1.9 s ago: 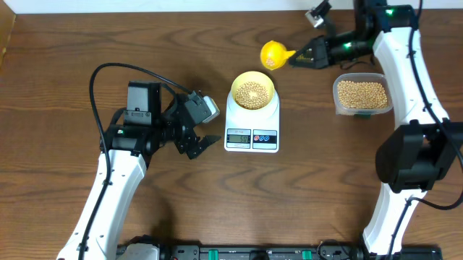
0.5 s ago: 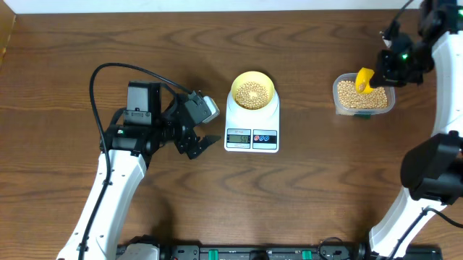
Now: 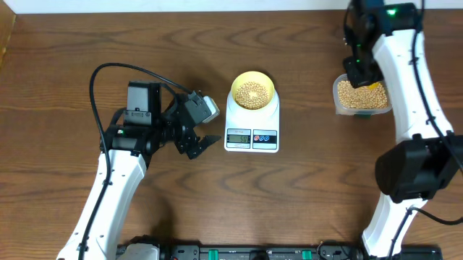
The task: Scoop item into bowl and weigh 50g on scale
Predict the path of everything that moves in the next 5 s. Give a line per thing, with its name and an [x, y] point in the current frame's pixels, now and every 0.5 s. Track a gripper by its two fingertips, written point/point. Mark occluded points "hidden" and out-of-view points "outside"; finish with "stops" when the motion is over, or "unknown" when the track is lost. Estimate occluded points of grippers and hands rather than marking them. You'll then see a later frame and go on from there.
yellow measuring scoop: [370, 79] [370, 80] [378, 78] [380, 79] [372, 94] [372, 99] stops
robot's right gripper: [368, 81]/[368, 81] [365, 83]/[365, 83] [384, 78]/[384, 78] [385, 82]/[385, 82] [371, 95]/[377, 99] [373, 105]/[400, 125] [411, 88]/[444, 110] [423, 85]/outside [424, 91]/outside [419, 83]/outside [402, 94]/[458, 87]

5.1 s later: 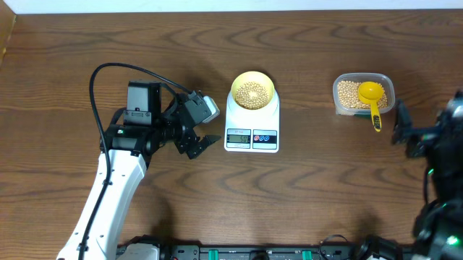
robot's left gripper: [202, 106]/[218, 137] [202, 106]/[218, 137] [202, 106]/[218, 137] [202, 106]/[218, 137] [202, 106]/[218, 137] [202, 110]/[218, 140] [195, 112]/[213, 142] [176, 107]/[205, 129] [167, 127]/[200, 142] [154, 139]/[189, 148] [143, 145]/[178, 149]
robot's right gripper: [396, 102]/[451, 95] [368, 131]/[418, 126] [359, 141]/[405, 137] [348, 147]/[391, 142] stops

